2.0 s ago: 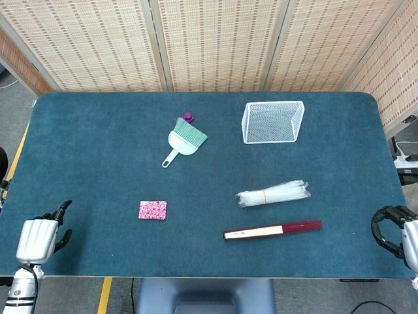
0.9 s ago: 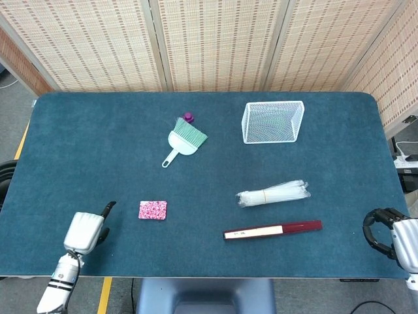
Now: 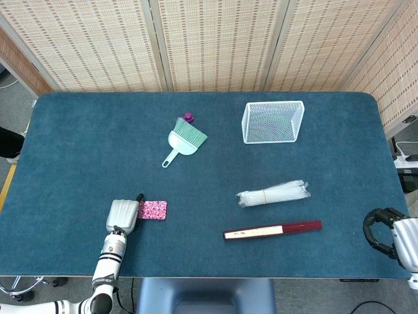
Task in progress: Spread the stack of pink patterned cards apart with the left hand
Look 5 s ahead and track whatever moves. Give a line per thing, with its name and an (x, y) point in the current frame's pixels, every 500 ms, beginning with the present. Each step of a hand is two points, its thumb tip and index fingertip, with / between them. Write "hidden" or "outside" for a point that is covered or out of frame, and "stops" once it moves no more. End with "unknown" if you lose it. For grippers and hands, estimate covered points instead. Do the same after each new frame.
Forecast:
pink patterned card: (153, 210) (155, 209) (155, 209) (155, 209) (155, 208) (155, 208) (153, 209) (142, 207) (120, 201) (110, 200) (110, 200)
left robot hand: (138, 216)/(142, 195) (143, 212)/(144, 194) (144, 211)/(145, 194) (150, 209)/(150, 195) (152, 208)/(152, 195) (153, 207)/(153, 195) (150, 206)/(151, 196) (138, 204)/(139, 194) (115, 198)/(117, 187) (105, 198)/(107, 184) (119, 205)/(122, 187)

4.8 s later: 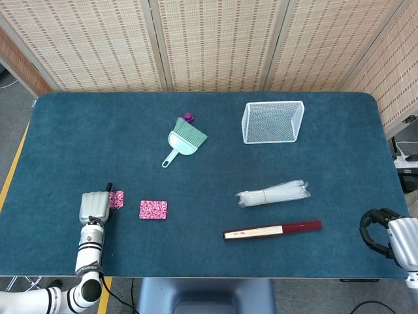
pink patterned card: (153, 210) (153, 210) (153, 210) (153, 209) (154, 209) (155, 210) (156, 210) (157, 211) (159, 211) (160, 211) (141, 213)
left robot hand: (108, 200)/(110, 184) (136, 213)/(140, 193) (142, 212)/(144, 194) (146, 210)/(148, 195) (146, 210)/(148, 195) (147, 210)/(148, 195) (149, 210)/(150, 195) (150, 210)/(152, 194) (151, 209)/(154, 194) (153, 209)/(155, 197) (133, 210)/(135, 198)

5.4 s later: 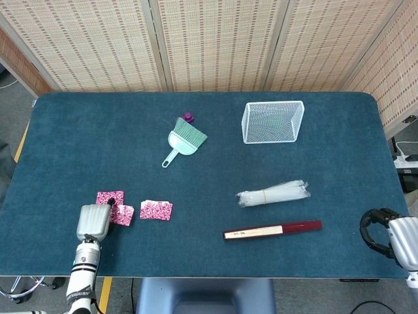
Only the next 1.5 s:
pink patterned card: (120, 214) (101, 223) stops
left robot hand: (110, 212)/(112, 200) (91, 221)/(92, 209) (91, 223)/(92, 206) (88, 228)/(87, 200)

